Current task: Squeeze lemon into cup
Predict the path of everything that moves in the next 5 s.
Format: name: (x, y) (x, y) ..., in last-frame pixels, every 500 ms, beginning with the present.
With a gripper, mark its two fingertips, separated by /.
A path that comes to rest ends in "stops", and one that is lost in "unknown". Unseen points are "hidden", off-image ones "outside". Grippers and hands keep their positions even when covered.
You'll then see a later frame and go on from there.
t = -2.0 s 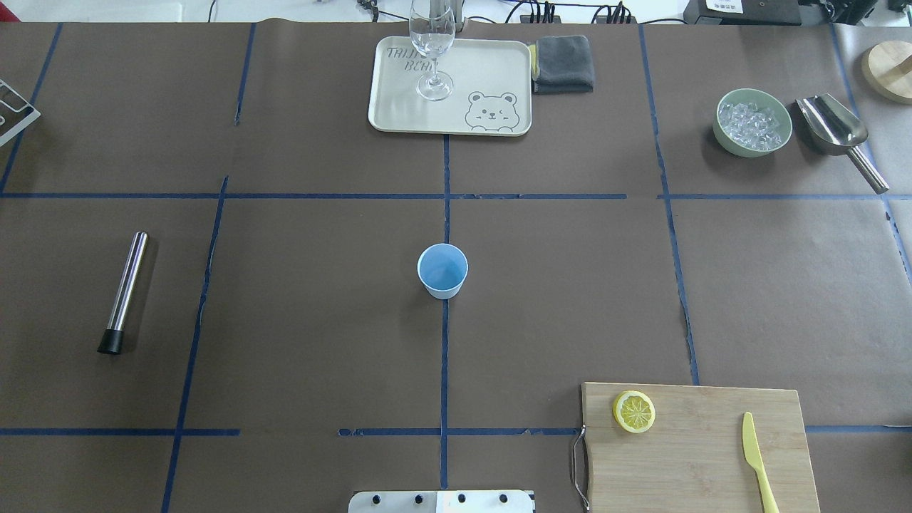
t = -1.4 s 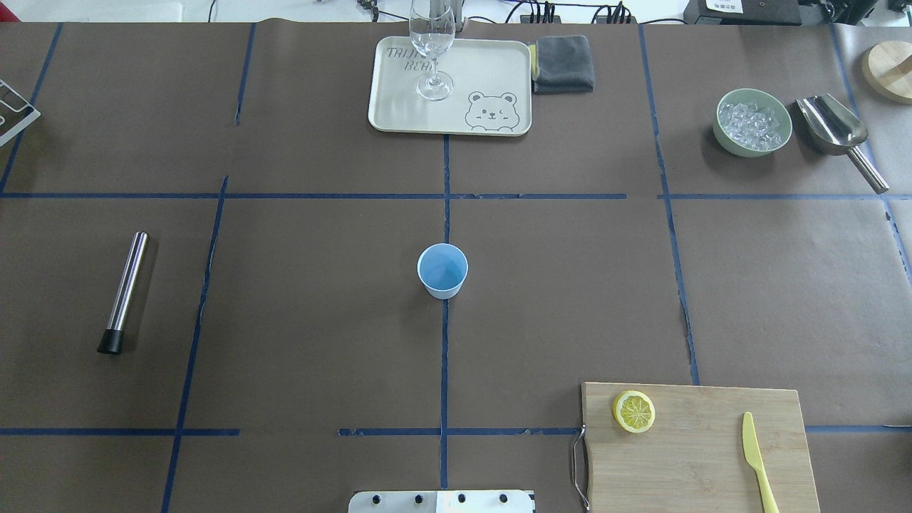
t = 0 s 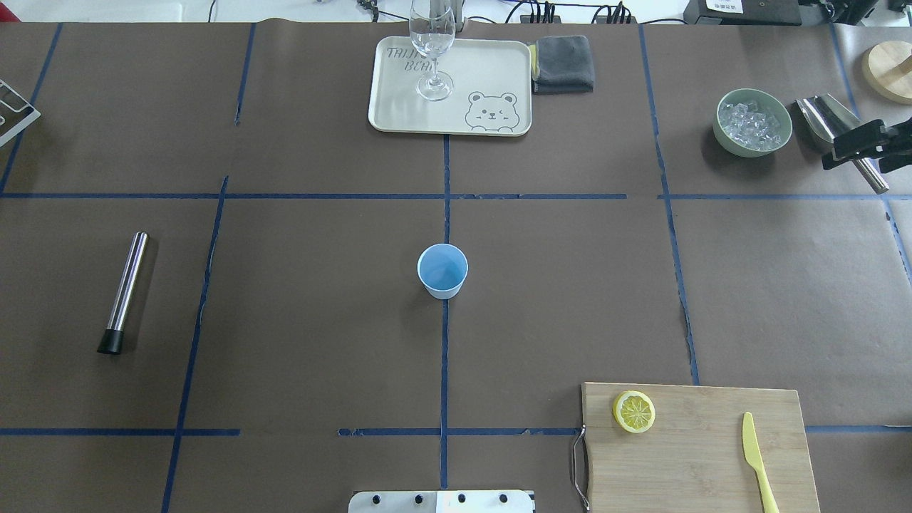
robot's right gripper: (827, 166)/(881, 169) (786, 211)/(842, 216) (729, 259)/(788, 264) (699, 291)/(758, 296) (642, 338)/(700, 343) (616, 365)/(674, 367) (594, 376)/(653, 377) (608, 380)/(665, 381) (616, 392)/(672, 392) (609, 404)/(665, 402) (603, 405)/(658, 403)

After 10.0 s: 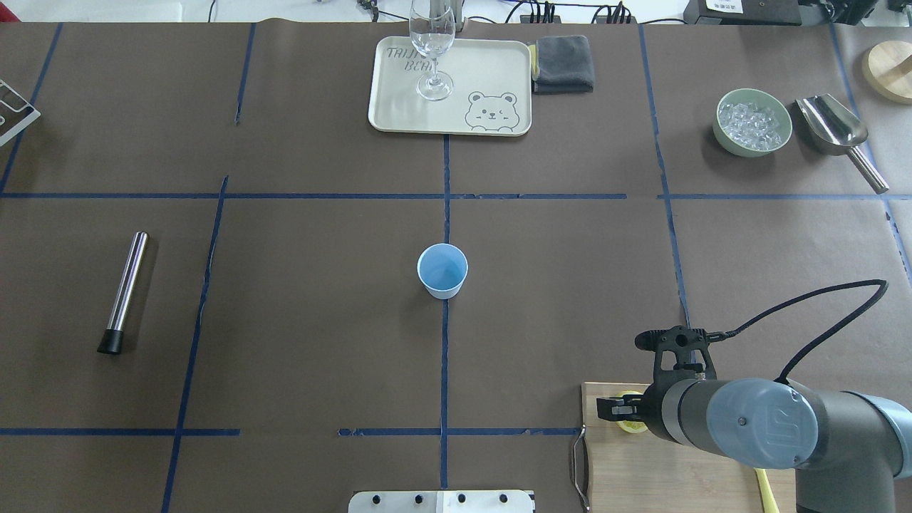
lemon slice: (636, 412) (634, 412) (633, 410) (631, 409) (636, 408) (628, 401) (594, 370) (544, 320) (470, 280) (436, 265) (430, 262)
robot's right gripper: (608, 405)/(654, 403) (606, 408)/(652, 406) (610, 407)/(646, 405) (612, 405)/(642, 404) (615, 404)/(641, 402) (617, 403)/(645, 402) (576, 373)/(606, 373) (530, 312)/(562, 315) (453, 270)/(483, 274) (417, 258)/(447, 261) (419, 258)/(448, 261)

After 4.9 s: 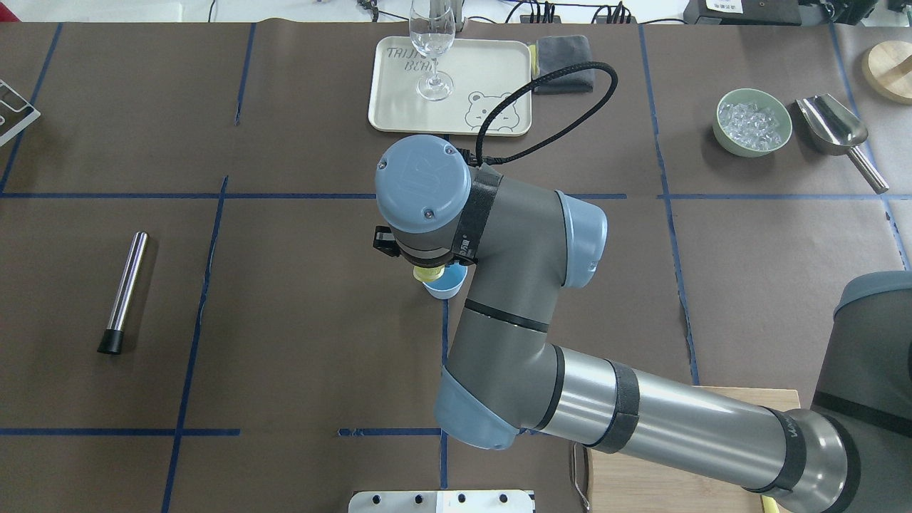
lemon slice: (429, 262) (434, 263) (439, 265) (441, 269) stops
robot's left gripper: outside outside outside outside outside outside outside outside/(46, 225) (57, 256)/(106, 267) (89, 271)/(138, 279) (93, 272)/(144, 278)
robot's right gripper: (417, 258)/(446, 261) (423, 258)/(451, 262) (427, 259)/(456, 262) (412, 252)/(468, 258) (417, 240)/(475, 247) (490, 196)/(552, 198) (610, 156)/(674, 153) (740, 124)/(802, 119) (830, 128)/(889, 118) (847, 125)/(907, 115) (848, 124)/(908, 114)

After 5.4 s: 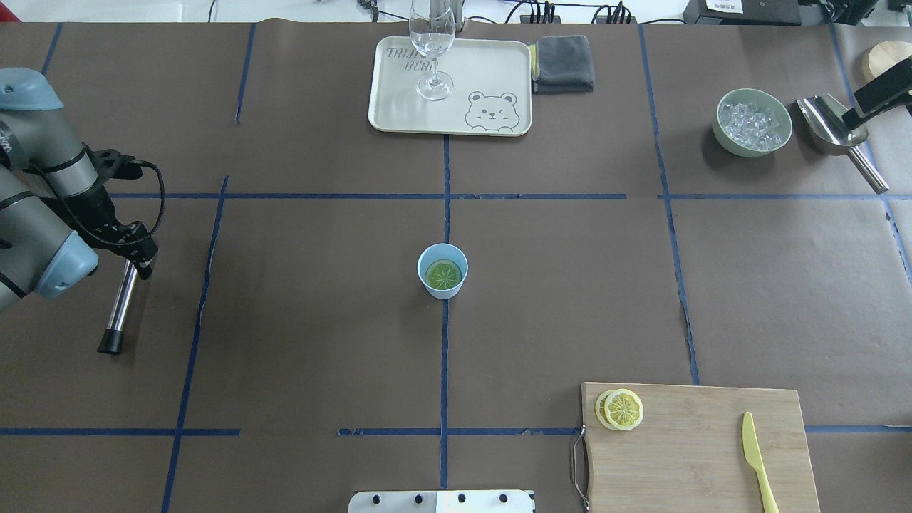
steel muddler with black tip: (124, 294) (124, 294) (124, 294) (124, 294) (125, 292) (128, 290) (153, 238) (182, 179) (211, 120) (281, 135) (352, 151)
robot's left gripper: (96, 274)/(147, 279) (97, 275)/(147, 280) (98, 275)/(148, 280) (103, 280)/(153, 285) (107, 285)/(148, 289) (124, 287)/(140, 288) (127, 255)/(144, 257) (162, 178)/(181, 181) (207, 121)/(227, 123) (289, 144)/(309, 148) (354, 158)/(376, 162)
robot's right gripper: (848, 124)/(908, 114) (849, 124)/(908, 113) (849, 124)/(909, 114) (850, 124)/(910, 113) (851, 123)/(911, 113) (851, 124)/(911, 113) (857, 119)/outside (865, 124)/outside (872, 136)/outside (876, 143)/outside (877, 146)/outside

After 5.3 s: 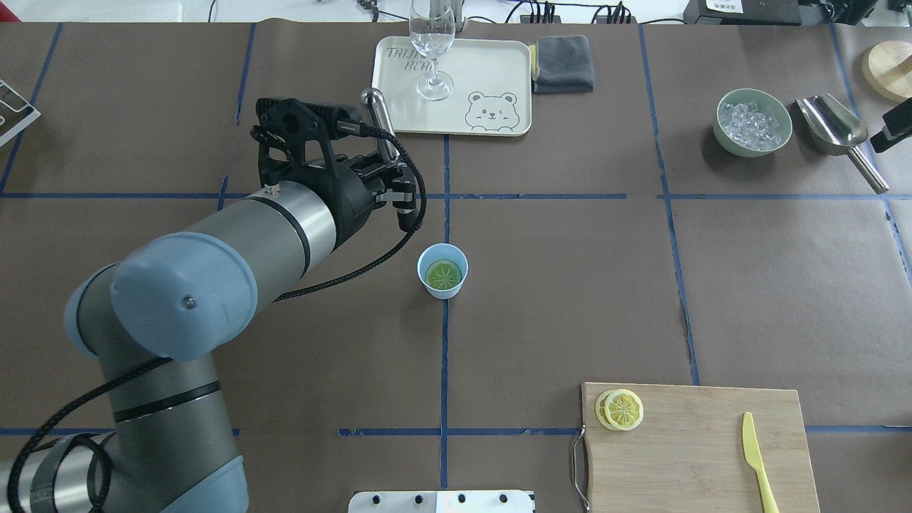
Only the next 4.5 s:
steel muddler with black tip: (392, 160) (412, 180) (432, 201) (438, 215) (440, 226) (441, 235) (442, 237) (440, 229) (424, 197) (410, 171)
robot's left gripper: (387, 161)/(408, 164) (420, 176)/(439, 180) (430, 198)/(448, 202) (433, 214)/(452, 219) (433, 224)/(451, 228) (436, 237)/(453, 241) (436, 239)/(453, 243) (437, 228)/(455, 233) (425, 194)/(444, 200) (370, 160)/(389, 166)

